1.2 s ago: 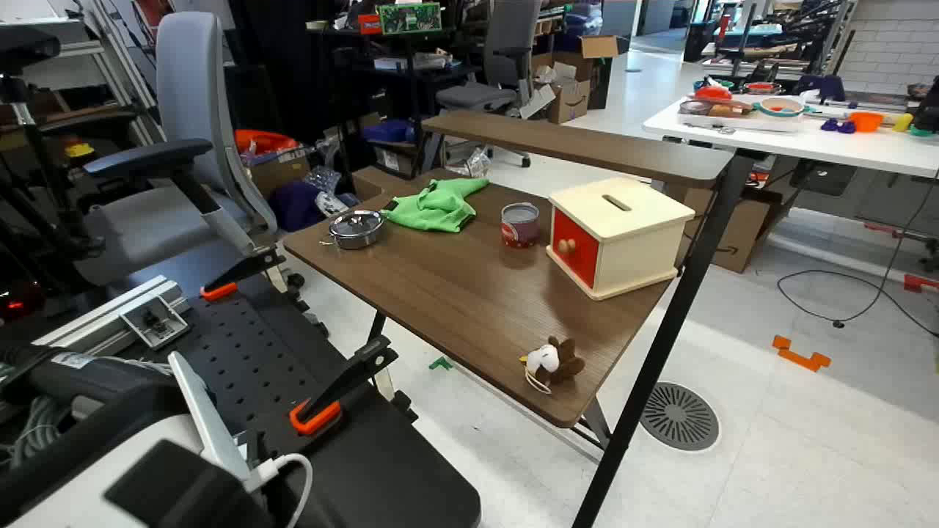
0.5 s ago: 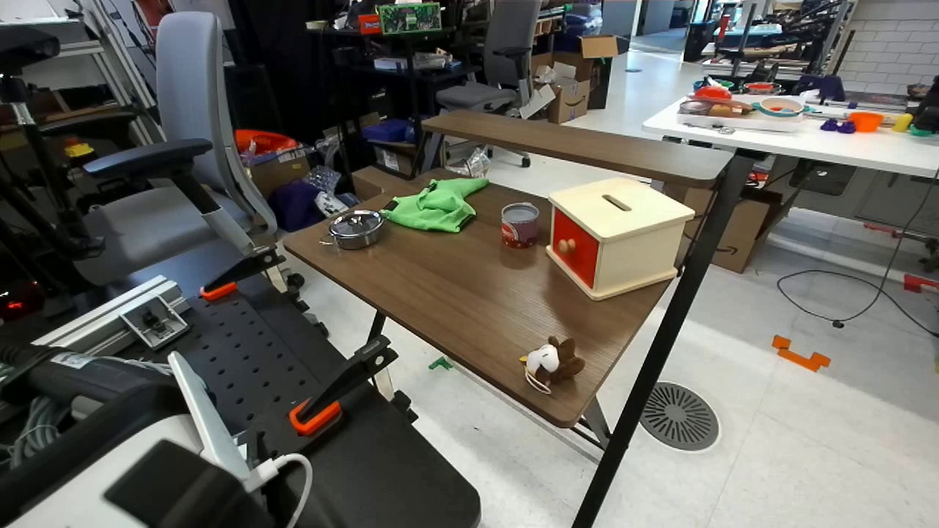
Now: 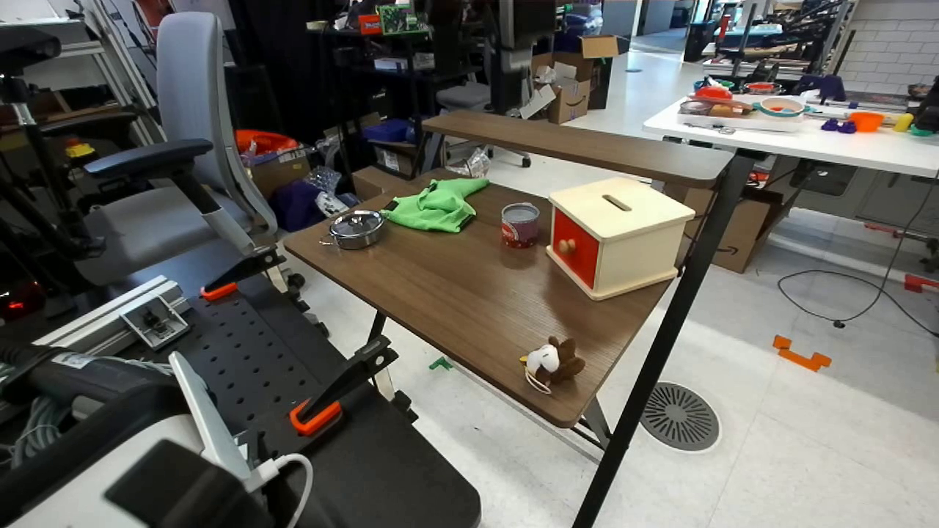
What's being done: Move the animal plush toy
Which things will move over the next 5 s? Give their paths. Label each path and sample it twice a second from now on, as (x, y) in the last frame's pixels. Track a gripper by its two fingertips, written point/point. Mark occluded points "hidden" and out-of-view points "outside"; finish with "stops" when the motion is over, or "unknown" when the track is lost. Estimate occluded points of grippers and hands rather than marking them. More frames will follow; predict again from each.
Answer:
brown and white eagle plush toy: (552, 362) (552, 362) (552, 362) (552, 362) (552, 362) (552, 362) (551, 362) (548, 356) (545, 351) (525, 330) (472, 277)
gripper: (505, 106)/(451, 79) (554, 250)/(502, 209) (590, 351)/(541, 299) (602, 407)/(553, 350) (585, 405)/(539, 351) (574, 387)/(530, 338) (573, 387)/(530, 338) (571, 387)/(527, 338) (553, 370)/(530, 345) (528, 351)/(521, 344) (472, 293)/(466, 288)

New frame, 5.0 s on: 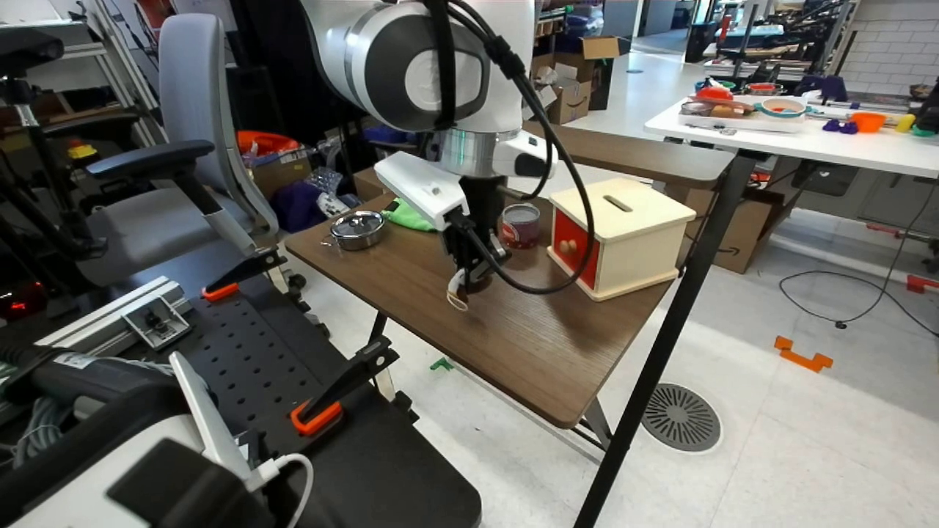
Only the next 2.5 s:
brown and white eagle plush toy: (472, 277) (437, 226) (443, 183) (466, 176) (478, 194) (489, 212)
gripper: (472, 293)/(466, 288) (432, 236)/(427, 232) (442, 181)/(438, 177) (478, 182)/(475, 179) (499, 200)/(494, 193) (497, 213)/(482, 194)

